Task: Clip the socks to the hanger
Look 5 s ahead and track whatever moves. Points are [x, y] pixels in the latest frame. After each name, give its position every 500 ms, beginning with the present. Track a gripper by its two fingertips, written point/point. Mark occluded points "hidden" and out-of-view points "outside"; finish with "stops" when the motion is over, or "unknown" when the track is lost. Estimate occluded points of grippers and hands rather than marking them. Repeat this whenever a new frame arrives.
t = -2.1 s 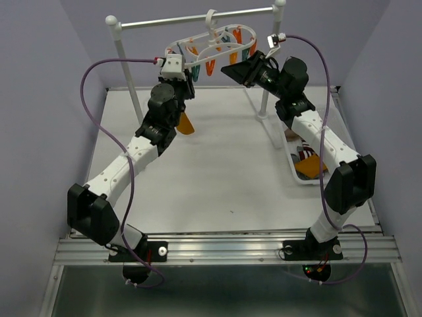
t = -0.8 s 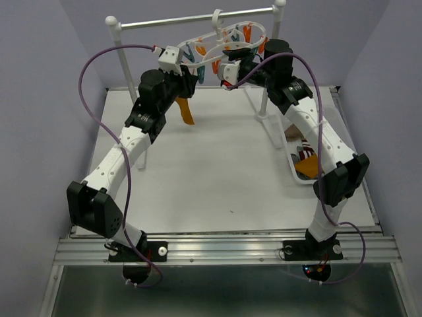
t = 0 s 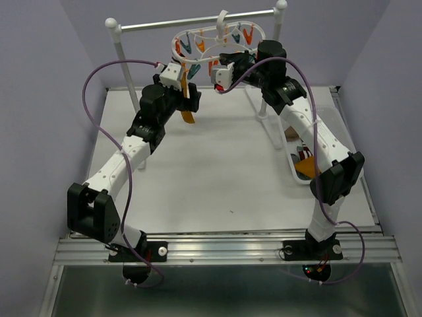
mustard sock with striped cuff: [185, 91] [183, 81] [181, 81] [181, 83] [183, 83] [185, 83] [183, 83] [183, 83] [182, 84] stops
robot's left gripper: [178, 86]/[200, 93] [167, 98]/[191, 105] [167, 76]/[189, 91] [174, 65]/[191, 85] [180, 57]/[194, 77] [182, 55]/[193, 70] [182, 55]/[191, 67] [183, 55]/[191, 66] [184, 54]/[189, 61] [185, 56]/[190, 61] [186, 61]/[190, 63]

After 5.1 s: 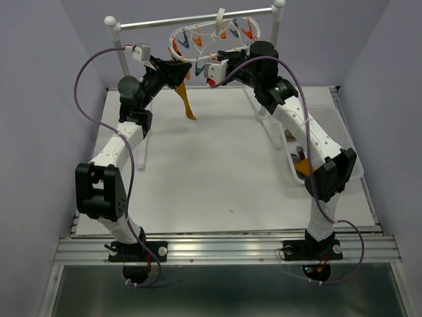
white clip hanger with orange and teal pegs: [215, 40] [219, 39] [220, 40] [222, 40] [226, 40] [230, 39] [230, 39] [230, 38] [228, 38] [226, 38] [223, 39]
mustard sock with striped cuff: [181, 87] [183, 89] [187, 86] [184, 91] [191, 97] [197, 101] [199, 100] [200, 99] [197, 100] [195, 101] [194, 101]
robot's left gripper: [185, 61]/[190, 63] [187, 60]/[193, 61] [185, 59]/[192, 62] [187, 63]/[193, 65] [190, 65]/[196, 65] [194, 66]/[199, 64] [193, 66]/[198, 63] [195, 68]/[200, 65] [193, 68]/[198, 66] [189, 70]/[195, 67] [187, 71]/[192, 68]
robot's right gripper: [217, 56]/[217, 53] [218, 55]/[219, 53] [219, 57]/[219, 54] [218, 65]/[221, 51] [222, 79]/[232, 51] [231, 91]/[249, 70] [295, 81]/[318, 81] [313, 117]/[331, 127] [319, 144]/[337, 157] [322, 154]/[337, 165] [326, 161]/[328, 162]

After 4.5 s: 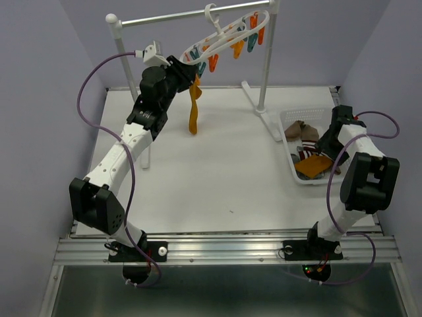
white clip hanger with orange and teal pegs: [226, 38] [223, 39] [221, 40] [220, 40] stops
mustard sock with striped cuff: [315, 164] [315, 163] [318, 148] [322, 117] [319, 105] [316, 121] [315, 127] [315, 127] [315, 127] [316, 124] [316, 124]
robot's left gripper: [189, 70]/[194, 67] [187, 71]/[192, 68] [186, 71]/[192, 68] [186, 72]/[192, 70] [186, 73]/[191, 70] [185, 74]/[191, 71] [186, 74]/[191, 71] [186, 75]/[191, 72] [189, 77]/[195, 75] [192, 78]/[197, 76] [195, 78]/[201, 77]
robot's right gripper: [322, 155]/[336, 165] [327, 161]/[328, 162] [330, 131]/[330, 131] [336, 96]/[336, 96] [332, 78]/[332, 78] [338, 87]/[338, 87] [341, 107]/[343, 109] [316, 110]/[336, 104] [315, 146]/[325, 129] [316, 162]/[323, 148] [321, 158]/[328, 145]

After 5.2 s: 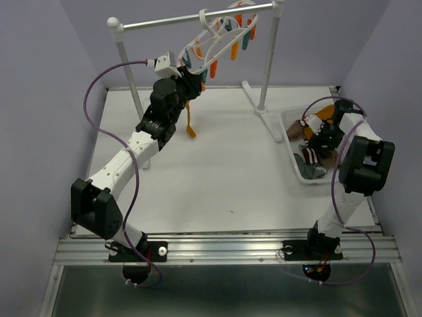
white clip hanger with orange and teal pegs: [218, 40] [218, 40] [218, 39] [218, 39] [219, 38] [221, 39] [224, 40] [227, 41] [228, 42] [229, 44] [232, 47]
mustard sock with striped cuff: [189, 106] [189, 106] [189, 106] [189, 106] [189, 106] [190, 106] [193, 108] [196, 112] [196, 109] [195, 111] [199, 112]
mustard sock with striped cuff: [317, 124] [317, 124] [317, 124] [317, 124] [317, 124] [301, 124] [270, 120] [235, 115] [215, 118] [218, 114] [220, 108]
robot's left gripper: [195, 78]/[201, 76] [194, 78]/[201, 76] [195, 78]/[201, 76] [195, 78]/[201, 76] [195, 77]/[201, 76] [198, 78]/[204, 76] [201, 78]/[207, 76] [207, 79]/[212, 78] [209, 79]/[215, 79] [210, 81]/[216, 82] [211, 83]/[217, 84]
robot's right gripper: [322, 157]/[330, 144] [322, 150]/[330, 137] [320, 151]/[328, 139] [321, 149]/[325, 143] [322, 143]/[323, 142] [316, 109]/[317, 108] [261, 109]/[262, 108] [235, 103]/[235, 103] [224, 102]/[224, 102] [221, 100]/[222, 100] [222, 93]/[222, 94]

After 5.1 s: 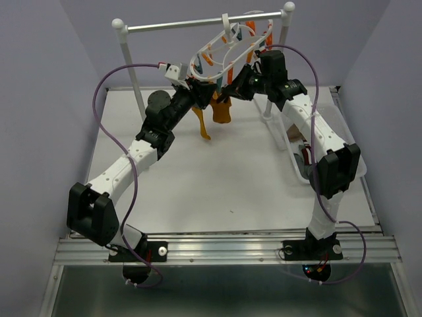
white clip hanger with orange and teal pegs: [232, 47] [233, 47] [234, 48] [235, 50] [234, 51] [237, 54] [239, 55] [240, 54] [238, 52] stops
mustard sock with striped cuff: [221, 108] [220, 111] [221, 110] [219, 113] [219, 116] [218, 118] [223, 121] [239, 123] [320, 108] [326, 123] [316, 140]
robot's right gripper: [222, 92]/[222, 92] [219, 89]/[220, 89] [219, 88]/[219, 89] [217, 92]/[218, 93] [216, 93]/[217, 94] [215, 94]/[216, 95] [224, 111]/[225, 111] [237, 107]/[237, 107] [325, 82]/[326, 82] [317, 112]/[318, 112] [297, 120]/[312, 121]

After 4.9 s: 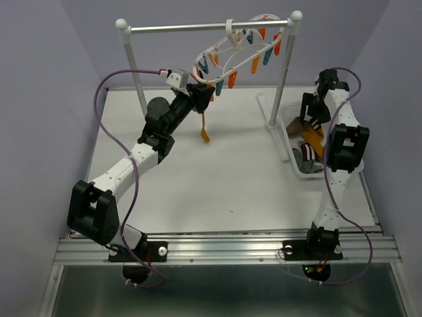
mustard sock with striped cuff: [316, 140] [318, 140] [319, 141] [319, 142] [319, 142] [319, 142] [319, 142] [311, 136] [293, 125] [261, 127] [240, 125]
robot's right gripper: [300, 121]/[316, 124] [305, 106]/[320, 97] [304, 131]/[318, 125] [311, 118]/[324, 115] [312, 118]/[325, 117] [311, 121]/[323, 119] [316, 119]/[323, 119] [316, 118]/[316, 118] [304, 87]/[304, 87] [266, 103]/[266, 103] [238, 108]/[238, 108]

